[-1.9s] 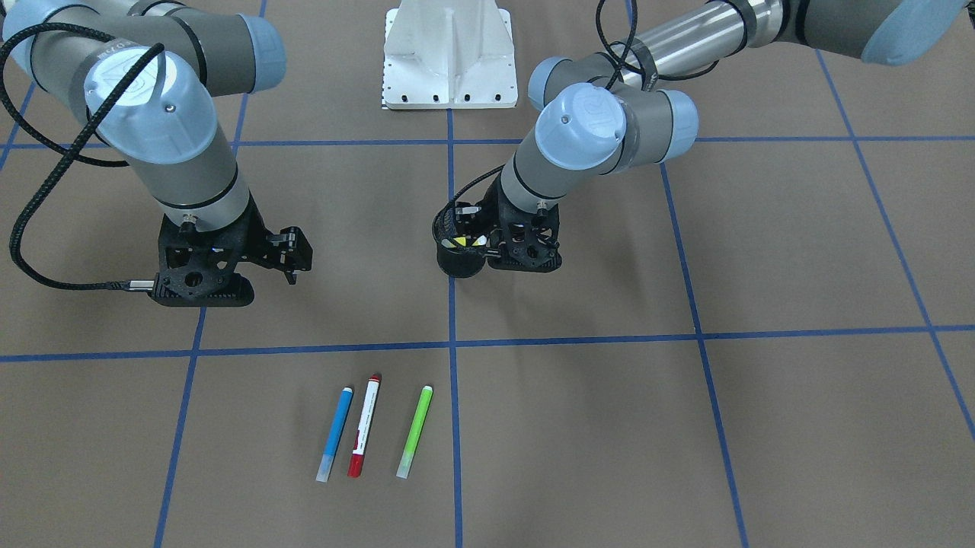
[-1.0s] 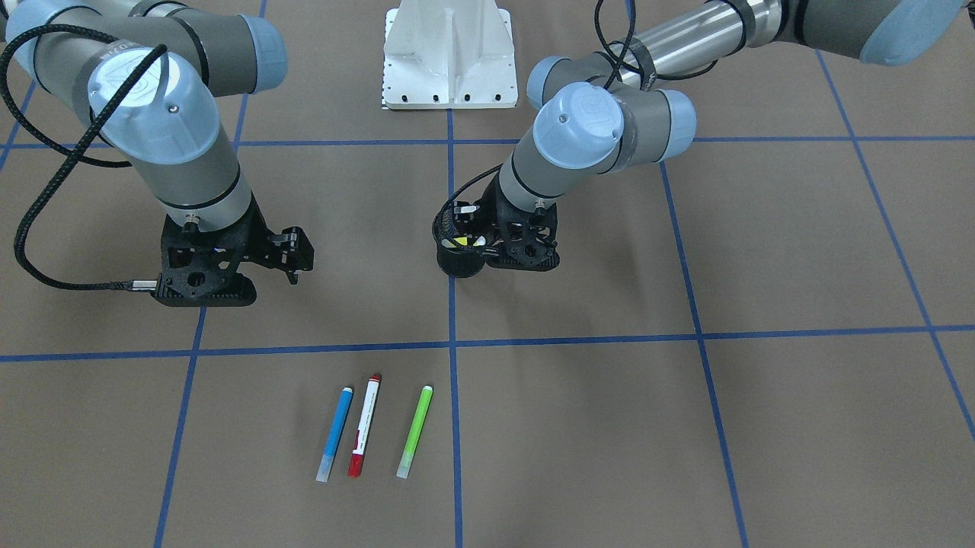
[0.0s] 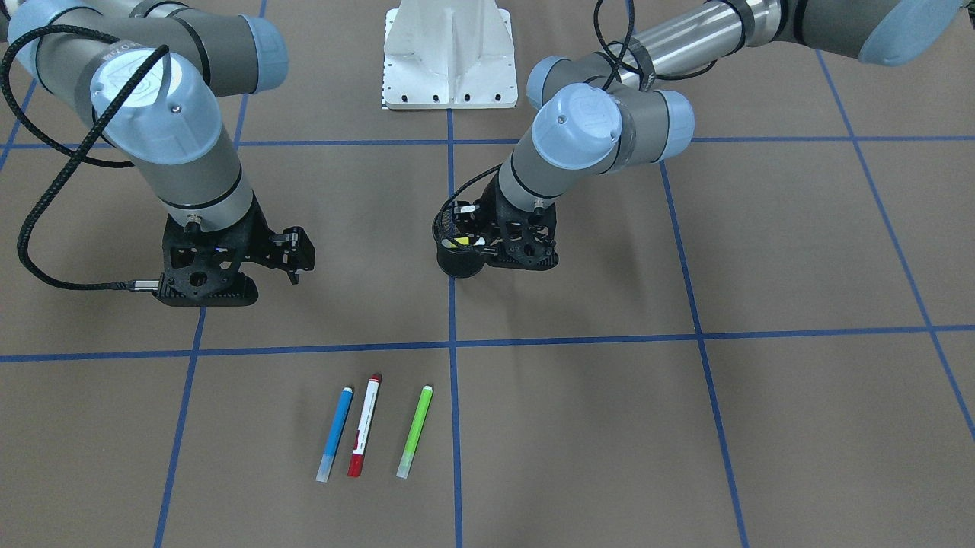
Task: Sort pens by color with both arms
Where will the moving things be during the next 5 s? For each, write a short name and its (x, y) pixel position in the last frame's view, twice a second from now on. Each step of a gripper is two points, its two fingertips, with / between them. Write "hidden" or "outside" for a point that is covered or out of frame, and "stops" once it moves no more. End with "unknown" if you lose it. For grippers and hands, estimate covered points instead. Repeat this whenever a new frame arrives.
yellow marker pen: (460, 244) (455, 230) (449, 216) (470, 272) (498, 351) (502, 424) (477, 449) (457, 442) (445, 436) stops
robot's left gripper: (482, 241)/(471, 239) (473, 231)/(462, 229) (475, 210)/(464, 207) (506, 235)/(493, 232) (538, 312)/(526, 310) (538, 407)/(527, 406) (489, 436)/(478, 436) (478, 430)/(466, 430) (490, 411)/(436, 408) (489, 394)/(432, 390) (556, 342)/(493, 337)
robot's right gripper: (293, 278)/(222, 279) (294, 278)/(223, 278) (294, 278)/(223, 279) (288, 281)/(216, 284) (254, 292)/(182, 300) (205, 299)/(131, 311) (192, 301)/(118, 314) (191, 302)/(117, 315) (192, 303)/(117, 315) (183, 306)/(108, 318) (123, 309)/(43, 324)

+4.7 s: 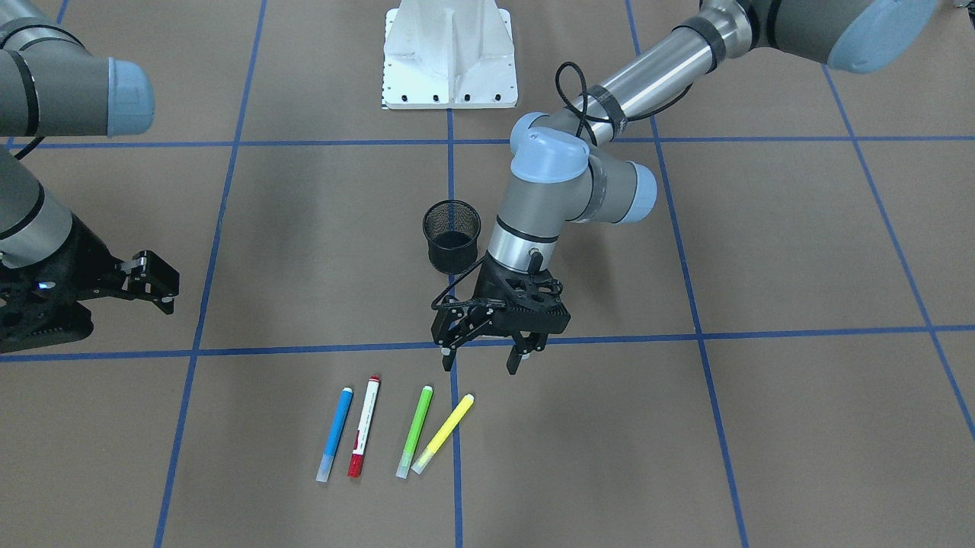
robot's left gripper: (507, 373)/(448, 369) (621, 309)/(554, 301) (859, 278)/(777, 261) outside outside outside outside outside outside outside outside
robot's right gripper: (167, 308)/(90, 321) (71, 306)/outside outside outside outside outside outside outside outside outside outside

